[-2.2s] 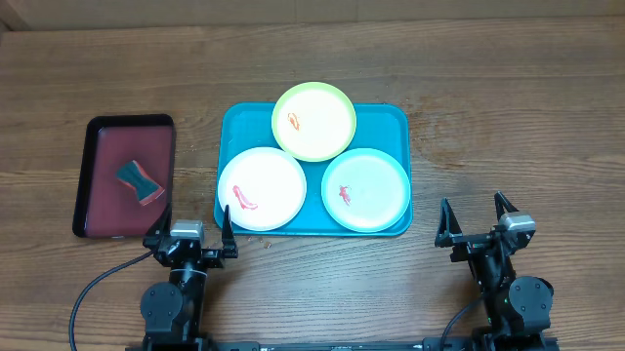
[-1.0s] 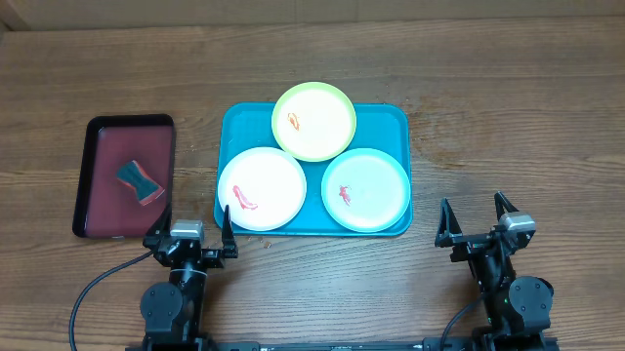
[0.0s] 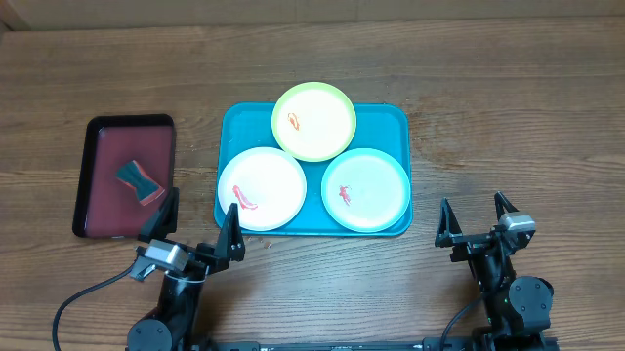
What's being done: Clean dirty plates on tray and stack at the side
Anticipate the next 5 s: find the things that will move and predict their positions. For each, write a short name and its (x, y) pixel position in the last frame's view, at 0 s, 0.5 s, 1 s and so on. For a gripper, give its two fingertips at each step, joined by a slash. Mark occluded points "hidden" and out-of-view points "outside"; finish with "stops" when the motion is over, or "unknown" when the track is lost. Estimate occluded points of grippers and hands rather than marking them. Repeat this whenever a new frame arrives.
robot's left gripper: (178, 189)/(233, 204) (131, 165)/(190, 154) (108, 141)/(164, 120) (77, 152)/(118, 117) (99, 181)/(131, 150) (121, 186)/(143, 163) (127, 184)/(139, 171) (138, 207)/(164, 179) (139, 195)/(155, 177) (115, 181)/(135, 161) (117, 203)/(149, 173)

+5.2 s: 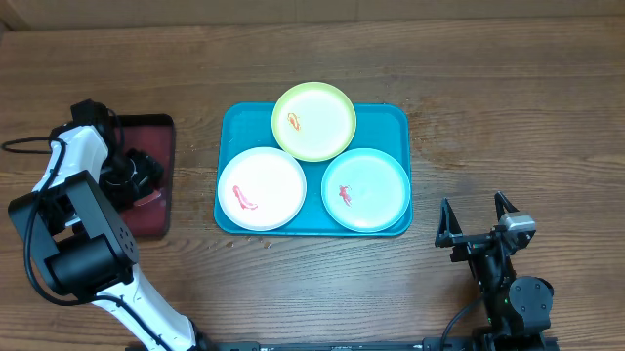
green and pink sponge: (139, 182) (136, 182) (133, 182) (130, 182) (129, 169) (114, 155) (147, 155) (195, 161) (228, 169) (257, 177) (269, 180)
robot's left gripper: (128, 205)/(154, 181) (128, 197)/(155, 170) (129, 182)/(135, 177) (122, 175)/(122, 175) (116, 149)/(116, 149) (102, 141)/(103, 141) (102, 147)/(102, 147) (182, 138)/(183, 138) (252, 174)/(252, 174) (263, 180)/(276, 174) (208, 139)/(251, 117)

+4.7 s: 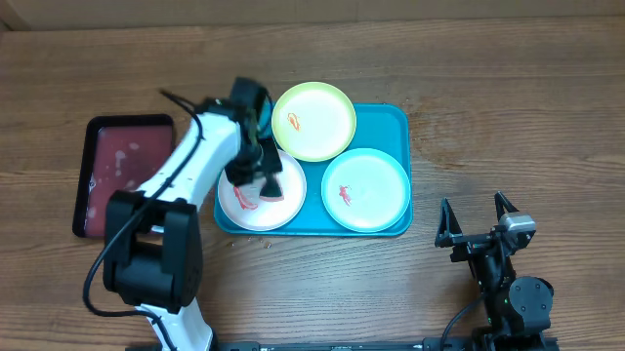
robot's left gripper: (249, 177)/(273, 168) (202, 144)/(245, 121) (205, 145)/(248, 123) (205, 145)/(248, 124) (205, 146)/(248, 124) (205, 145)/(247, 124) (207, 146)/(246, 126) (231, 151)/(251, 143) (253, 176)/(269, 171) (260, 180)/(275, 176) (258, 188)/(258, 188)
robot's right gripper: (444, 199)/(496, 194) (438, 201)/(488, 181) (483, 173)/(555, 152) (412, 98)/(458, 90) (342, 115)/(358, 115) (301, 155)/(314, 152) (301, 173)/(313, 170) (305, 176)/(308, 175) stops

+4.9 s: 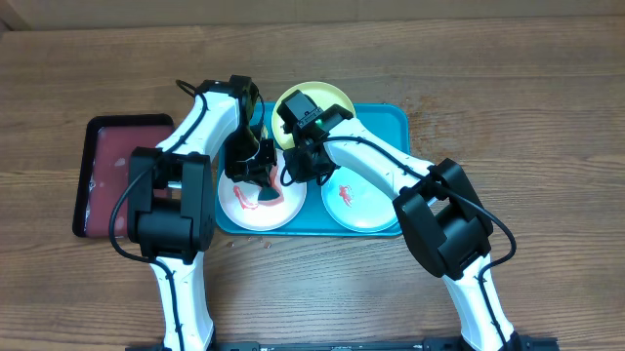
green and pink sponge: (269, 184) (270, 184) (271, 184) (266, 184) (237, 180) (265, 172) (244, 175) (259, 178) (251, 181) (238, 186) (228, 186)
white plate: (262, 189) (263, 186) (265, 184) (266, 181) (263, 179) (266, 174) (263, 180) (263, 182) (262, 183) (262, 183) (257, 182)
yellow-green plate: (313, 121) (316, 119) (319, 117) (321, 115) stops
robot's left gripper: (264, 185)/(264, 185) (223, 194)/(223, 194) (253, 174)/(254, 174) (269, 187)/(269, 187) (239, 176)/(239, 176) (268, 168)/(268, 168) (243, 172)/(243, 172) (277, 168)/(277, 168) (232, 182)/(232, 182) (260, 187)/(260, 187) (223, 181)/(223, 181)

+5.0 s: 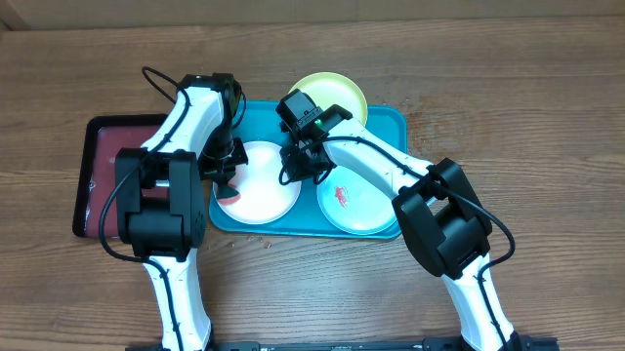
green and pink sponge: (226, 186) (263, 177) (264, 177) (262, 178) (241, 185) (247, 168) (243, 176) (206, 163) (152, 143) (135, 151) (134, 151)
white plate: (257, 182) (261, 181) (261, 180) (262, 178) (262, 177) (262, 173) (261, 177) (261, 178) (264, 164) (266, 138) (267, 135)
robot's left gripper: (221, 182)/(221, 182) (265, 174)/(265, 174) (254, 178)/(255, 178) (259, 170)/(259, 170) (239, 185)/(239, 185) (260, 161)/(260, 161) (256, 181)/(256, 181) (202, 146)/(202, 146) (132, 141)/(132, 140) (123, 144)/(123, 143) (123, 144)/(123, 144)
robot's right gripper: (302, 174)/(302, 174) (304, 173)/(304, 173) (304, 173)/(304, 173) (305, 172)/(306, 172) (305, 172)/(305, 171) (307, 170)/(307, 170) (305, 171)/(305, 171) (303, 171)/(304, 171) (301, 144)/(301, 144) (285, 118)/(285, 117) (287, 112)/(287, 112)

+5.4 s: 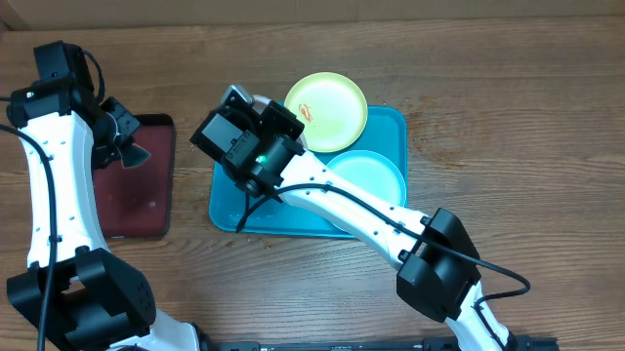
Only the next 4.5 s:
white plate: (268, 134) (339, 119) (411, 104) (462, 106) (460, 122) (458, 137) stops
yellow-green plate: (325, 112) (325, 112) (325, 112) (325, 112) (325, 112) (325, 112) (325, 112) (325, 112) (303, 127) (279, 149)
robot's right gripper: (289, 116)/(289, 116) (288, 110)/(288, 109) (458, 83)/(458, 83) (508, 131)/(508, 131) (497, 153)/(502, 156) (485, 105)/(514, 120) (359, 75)/(398, 68) (352, 101)/(376, 93) (359, 103)/(362, 102) (316, 132)/(316, 132)

